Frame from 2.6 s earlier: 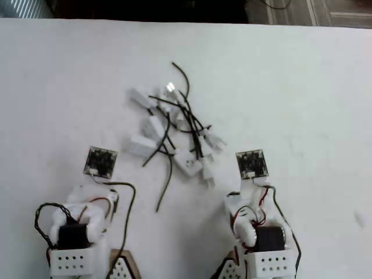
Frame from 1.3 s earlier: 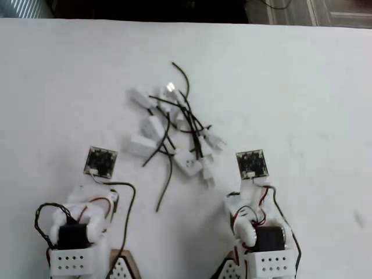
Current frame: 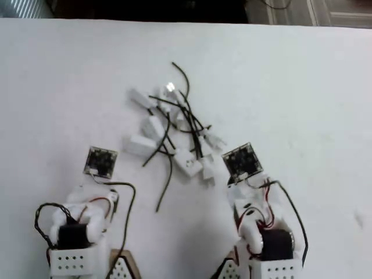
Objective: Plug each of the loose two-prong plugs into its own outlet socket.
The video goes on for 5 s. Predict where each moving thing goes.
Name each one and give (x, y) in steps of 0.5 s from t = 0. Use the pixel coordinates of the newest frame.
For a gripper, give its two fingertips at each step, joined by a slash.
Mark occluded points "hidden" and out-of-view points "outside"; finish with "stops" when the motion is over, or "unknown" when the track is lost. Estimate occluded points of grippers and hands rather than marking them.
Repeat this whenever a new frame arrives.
white two-prong plug with black wire: (208, 171) (208, 171) (208, 171) (208, 171) hidden (216, 176) (229, 178) (234, 181) (229, 184) stops
right gripper: (234, 181)/(243, 178) (218, 174)/(230, 170) (202, 167)/(217, 163) (195, 169)/(214, 164) (189, 171)/(212, 166) (201, 175)/(219, 170) (222, 179)/(236, 174) (228, 183)/(241, 178) (223, 187)/(236, 181) (223, 188)/(236, 182) (226, 187)/(238, 180)

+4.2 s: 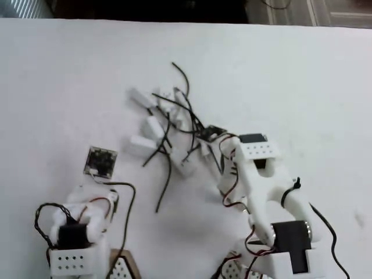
white two-prong plug with black wire: (227, 185) (230, 183) (231, 183) hidden hidden hidden hidden (201, 156) (204, 152) (210, 146) (214, 143)
left gripper: (100, 189)/(108, 191) (100, 189)/(108, 191) (99, 178)/(108, 179) (100, 151)/(110, 151) (110, 124)/(123, 124) (146, 131)/(157, 135) (134, 135)/(145, 139) (122, 138)/(134, 143) (120, 138)/(129, 147) (125, 134)/(128, 153) (131, 133)/(130, 155)
right gripper: (221, 189)/(234, 183) (224, 188)/(237, 181) (226, 184)/(239, 177) (217, 177)/(231, 171) (171, 179)/(184, 170) (162, 178)/(175, 170) (175, 168)/(188, 161) (188, 158)/(202, 153) (198, 152)/(212, 148) (206, 148)/(219, 144) (210, 145)/(224, 142)

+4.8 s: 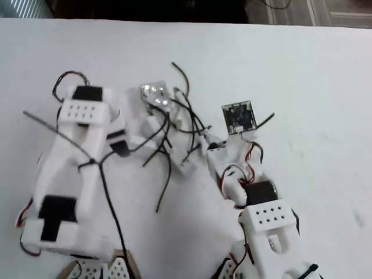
white outlet socket with black wire: (142, 146) (142, 146) (142, 146) (143, 146) (142, 143) (136, 134) hidden hidden hidden hidden hidden
white outlet socket with black wire: (183, 162) (183, 162) (183, 162) (183, 162) (183, 161) (183, 154) (178, 141) (202, 140) (221, 142) (233, 149) (233, 149)
white outlet socket with black wire: (154, 128) (154, 128) (154, 128) (154, 128) (155, 128) (157, 124) hidden hidden (177, 113) hidden (189, 135)
white outlet socket with black wire: (166, 99) (166, 99) (166, 99) hidden (166, 99) hidden (172, 103) (177, 104) (182, 104) (185, 104) (185, 104)
left gripper: (128, 133)/(128, 156) (134, 133)/(134, 155) (138, 134)/(137, 158) (137, 136)/(136, 161) (136, 135)/(135, 157) (129, 123)/(129, 143) (130, 108)/(134, 127) (136, 99)/(146, 117) (139, 109)/(151, 127) (139, 150)/(146, 166) (136, 181)/(145, 199)
right gripper: (210, 145)/(224, 142) (210, 145)/(224, 142) (210, 145)/(224, 142) (210, 145)/(224, 142) (210, 145)/(224, 142) (212, 145)/(225, 142) (219, 143)/(233, 141) (235, 139)/(249, 138) (244, 136)/(258, 137) stops

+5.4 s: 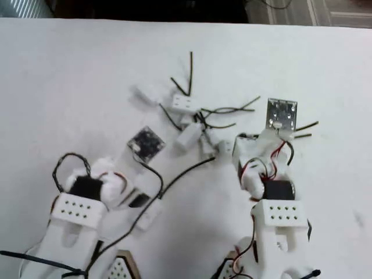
white outlet socket with black wire: (149, 214) (149, 214) hidden hidden hidden hidden (143, 203) (142, 202) (142, 202) (136, 191) (131, 184)
left gripper: (128, 181)/(143, 203) (139, 196)/(153, 227) (152, 209)/(161, 233) (144, 210)/(152, 231) (146, 205)/(155, 229) (145, 206)/(153, 234) (137, 192)/(146, 219) (139, 187)/(149, 213) (142, 192)/(150, 219) (131, 182)/(140, 207) (123, 174)/(132, 201)

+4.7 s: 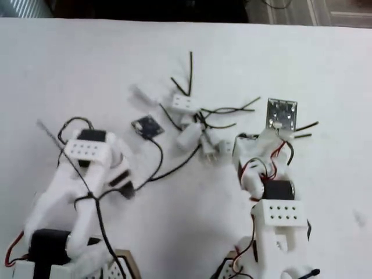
white outlet socket with black wire: (131, 184) (131, 184) (132, 183) (135, 181) hidden hidden hidden (163, 172) (162, 174) (161, 176) hidden
left gripper: (123, 173)/(132, 198) (123, 175)/(133, 202) (125, 176)/(135, 203) (137, 170)/(145, 190) (155, 156)/(163, 174) (157, 146)/(166, 165) (160, 157)/(173, 180) (146, 165)/(163, 187) (105, 170)/(130, 182) (73, 175)/(103, 178) (73, 180)/(104, 182)
right gripper: (241, 135)/(255, 136) (241, 135)/(255, 136) (241, 135)/(255, 136) (241, 135)/(255, 136) (241, 135)/(255, 136) (241, 135)/(255, 136) (242, 135)/(256, 136) (229, 141)/(243, 140) (195, 154)/(208, 150) (167, 165)/(180, 158) (162, 166)/(174, 160)

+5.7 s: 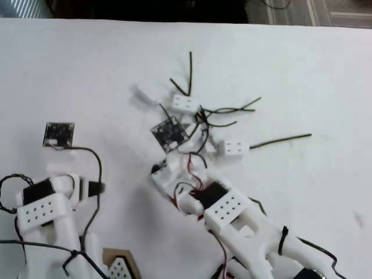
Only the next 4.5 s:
white outlet socket with black wire: hidden hidden hidden hidden (166, 185) hidden (165, 181) (167, 175) (169, 169) hidden
left gripper: (74, 186)/(105, 188) (74, 186)/(105, 188) (74, 186)/(105, 188) (74, 186)/(105, 188) (75, 186)/(105, 188) (80, 184)/(111, 189) (117, 175)/(144, 196) (146, 167)/(169, 192) (166, 160)/(184, 182) (167, 157)/(178, 172)
right gripper: (154, 169)/(166, 163) (158, 168)/(170, 162) (158, 173)/(170, 167) (157, 178)/(169, 171) (156, 185)/(170, 176) (164, 179)/(180, 168) (203, 165)/(222, 159) (225, 159)/(244, 157) (238, 157)/(257, 157) (238, 157)/(257, 157)

